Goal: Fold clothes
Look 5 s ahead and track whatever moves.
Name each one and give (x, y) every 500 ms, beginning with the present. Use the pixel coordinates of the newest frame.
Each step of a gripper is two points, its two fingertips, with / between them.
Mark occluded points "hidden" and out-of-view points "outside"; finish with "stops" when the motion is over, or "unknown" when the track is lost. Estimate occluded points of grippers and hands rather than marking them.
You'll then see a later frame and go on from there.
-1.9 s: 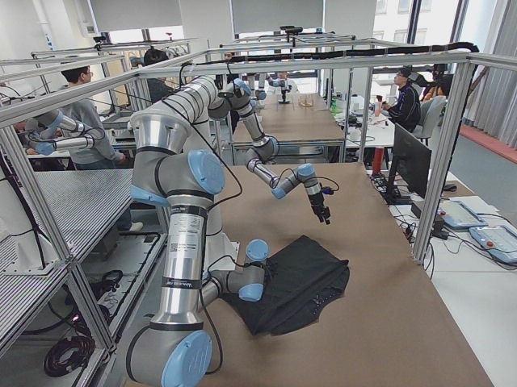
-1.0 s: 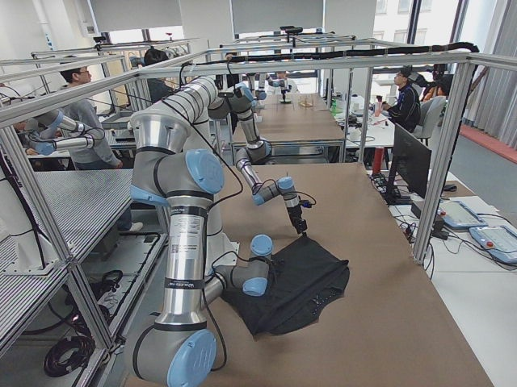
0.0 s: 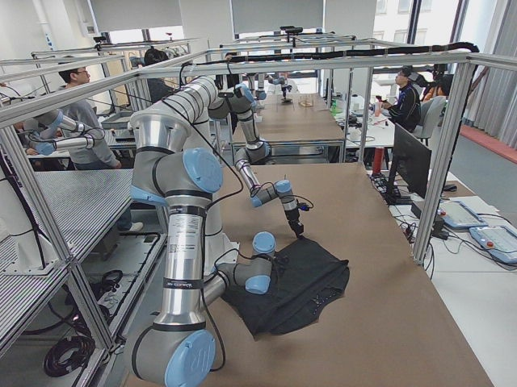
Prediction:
black T-shirt: (288, 286) (296, 280) (304, 275) (312, 270) (320, 268) (326, 267) (326, 267) (326, 267) (326, 267) (325, 268) (322, 269)
left gripper: (274, 274)/(267, 272) (274, 274)/(268, 272) (275, 274)/(269, 272) (276, 274)/(269, 272) (276, 274)/(270, 271) (277, 273)/(272, 271) (283, 272)/(282, 270) (288, 271)/(290, 269) (283, 271)/(285, 269) (278, 272)/(280, 271) (273, 274)/(274, 272)
right gripper: (300, 238)/(302, 238) (311, 233)/(313, 233) (322, 227)/(324, 228) (336, 226)/(339, 227) (357, 230)/(361, 232) (372, 232)/(377, 235) (365, 227)/(370, 230) (359, 223)/(363, 227) (357, 223)/(361, 227) stops

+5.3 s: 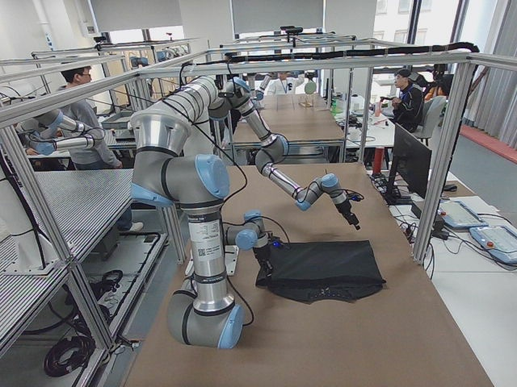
black T-shirt: (321, 270) (314, 272) stops
left gripper: (270, 275)/(271, 273) (266, 278)/(268, 276) (260, 279)/(263, 278) (249, 275)/(255, 276) (246, 282)/(253, 283) (245, 287)/(252, 288) (245, 288)/(252, 290) (245, 288)/(252, 289) (248, 283)/(251, 284) stops
right gripper: (354, 226)/(359, 230) (354, 226)/(359, 230) (354, 226)/(359, 230) (354, 226)/(359, 230) (353, 227)/(358, 231) (353, 228)/(358, 232) (352, 229)/(357, 233) (351, 230)/(356, 234) (350, 231)/(355, 235) (333, 231)/(338, 235) (292, 230)/(298, 232)

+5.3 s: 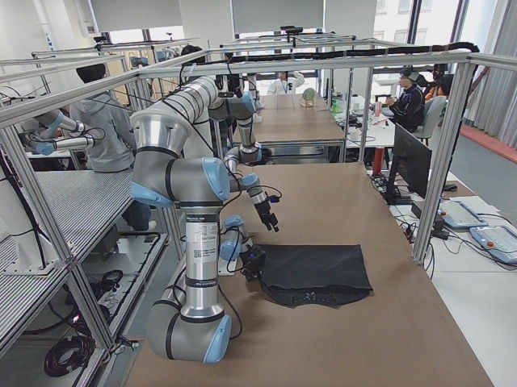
black T-shirt: (311, 273) (311, 273) (311, 273) (311, 273) (312, 273) (313, 273) (317, 273) (326, 273) (337, 273) (341, 274) (344, 276)
left gripper: (249, 280)/(251, 281) (249, 280)/(251, 281) (249, 280)/(252, 281) (250, 280)/(252, 281) (250, 280)/(253, 281) (253, 276)/(256, 277) (260, 269)/(262, 269) (297, 269)/(299, 270) (343, 272)/(345, 273) (367, 289)/(370, 289) (389, 308)/(392, 307)
right gripper: (270, 230)/(277, 231) (259, 237)/(265, 239) (254, 241)/(260, 242) (254, 242)/(258, 243) (254, 244)/(257, 245) (258, 239)/(260, 239) (265, 226)/(267, 227) (301, 227)/(304, 228) (346, 232)/(349, 233) (354, 224)/(357, 224) (357, 214)/(359, 214)

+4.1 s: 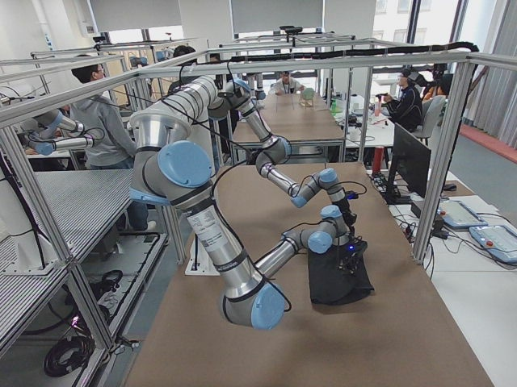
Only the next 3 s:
left gripper: (349, 273)/(351, 273) (370, 291)/(373, 291) (392, 310)/(395, 309) (413, 329)/(417, 327) outside outside outside
right gripper: (352, 233)/(355, 234) (355, 223)/(357, 223) (357, 212)/(360, 212) (360, 202)/(362, 201) (338, 174)/(341, 173) (321, 160)/(325, 159) (314, 157)/(318, 156)

